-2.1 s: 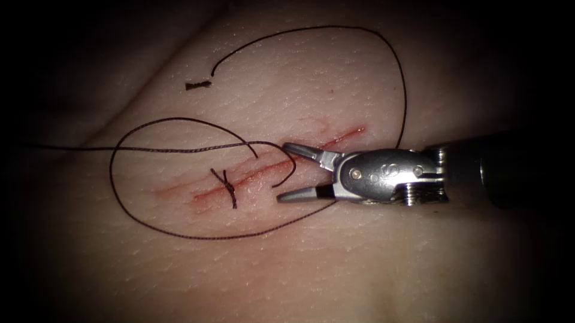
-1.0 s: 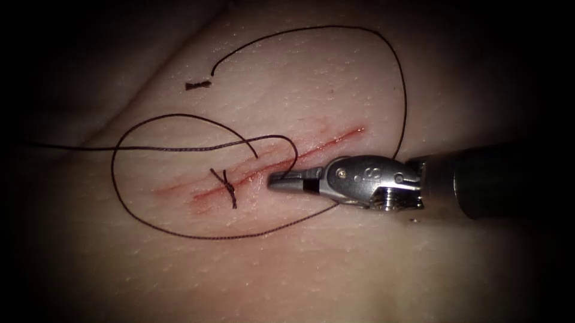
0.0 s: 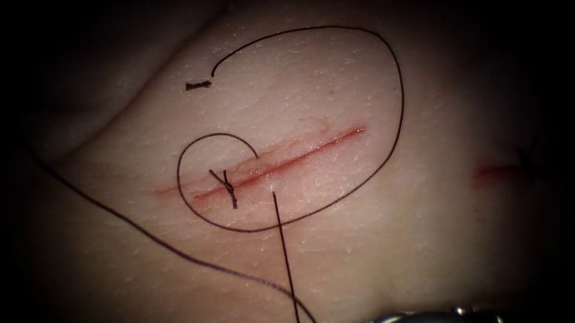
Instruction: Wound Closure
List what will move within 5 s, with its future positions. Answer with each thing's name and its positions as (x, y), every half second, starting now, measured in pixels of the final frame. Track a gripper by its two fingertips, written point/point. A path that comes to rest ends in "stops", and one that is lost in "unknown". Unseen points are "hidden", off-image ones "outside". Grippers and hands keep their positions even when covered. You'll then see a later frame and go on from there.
black suture thread: (252, 178) (256, 173) (259, 164) (262, 155) (265, 146) (277, 151) (284, 158) (285, 177) (296, 184) (306, 188) (305, 197)
right gripper: outside (283, 313)/(286, 322) (283, 270)/(289, 294) (284, 228)/(292, 266) (284, 185)/(296, 239) (354, 155)/(373, 209) (379, 153)/(394, 208) (389, 151)/(405, 206) (406, 122)/(424, 175) (364, 111)/(379, 167) (306, 130)/(316, 183)

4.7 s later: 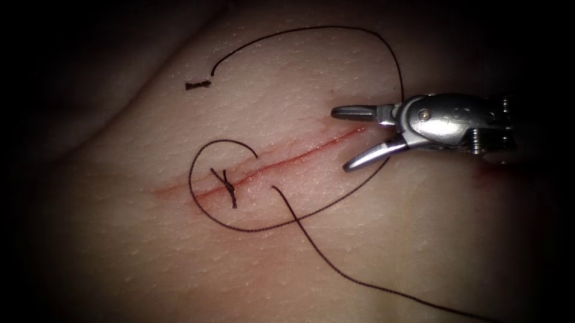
black suture thread: (310, 188) (301, 203) (301, 206) (300, 205) (292, 197) (278, 182) (255, 190) (233, 199) stops
curved metal needle: hidden hidden hidden hidden hidden (119, 294) (86, 267) hidden hidden hidden hidden
right gripper: (332, 112)/(344, 169) (288, 143)/(297, 193) (272, 157)/(281, 204) (267, 191)/(269, 199) (298, 234)/(300, 240) (338, 321)/(341, 322) outside (334, 244)/(343, 287) (306, 142)/(314, 199) (285, 146)/(293, 196) (262, 170)/(272, 214)

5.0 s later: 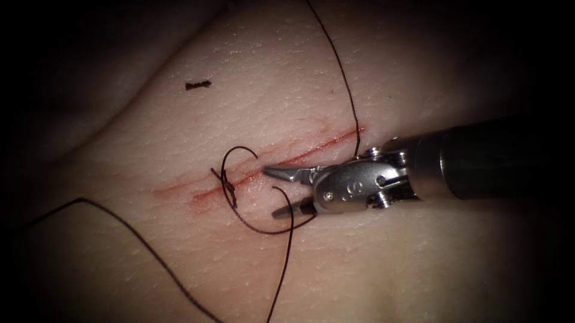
black suture thread: (232, 200) (230, 200) (234, 220) (171, 221) (176, 196) (180, 196) (180, 196) (182, 198) (186, 203) (191, 208) (204, 214)
right gripper: (262, 170)/(272, 214) (272, 191)/(273, 199) (299, 239)/(301, 249) (313, 321)/(314, 322) (302, 258)/(312, 314) (290, 203)/(299, 256) (270, 167)/(279, 214) (271, 204)/(278, 239) (285, 265)/(289, 285) (297, 304)/(301, 316) (306, 251)/(313, 284)

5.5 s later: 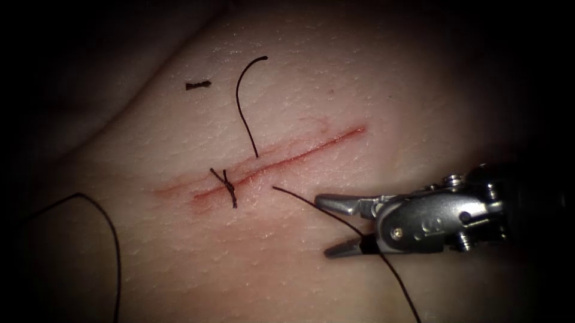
black suture thread: (217, 220) (223, 220) (228, 216) (232, 217) (223, 224) (221, 224) (223, 224) (223, 223) (223, 223) (223, 215) (225, 211)
right gripper: (315, 199)/(324, 253) (287, 163)/(295, 212) (272, 189)/(274, 204) (274, 206)/(276, 214) (270, 238)/(272, 246) (301, 177)/(310, 229) (324, 139)/(325, 187) (280, 109)/(268, 138) (254, 99)/(249, 112) (249, 98)/(247, 103) (255, 89)/(252, 102)

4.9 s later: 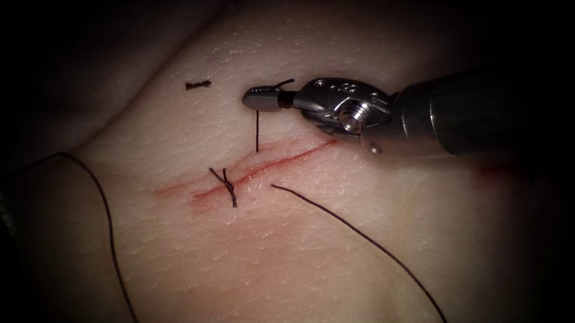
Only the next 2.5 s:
black suture thread: (223, 212) (232, 206) (226, 202) (221, 198) stops
curved metal needle: (8, 222) (16, 190) (27, 187) (37, 184) stops
right gripper: (243, 94)/(242, 100) (303, 69)/(293, 110) (329, 82)/(320, 129) (354, 94)/(347, 148) (362, 105)/(356, 160) (373, 118)/(370, 172)

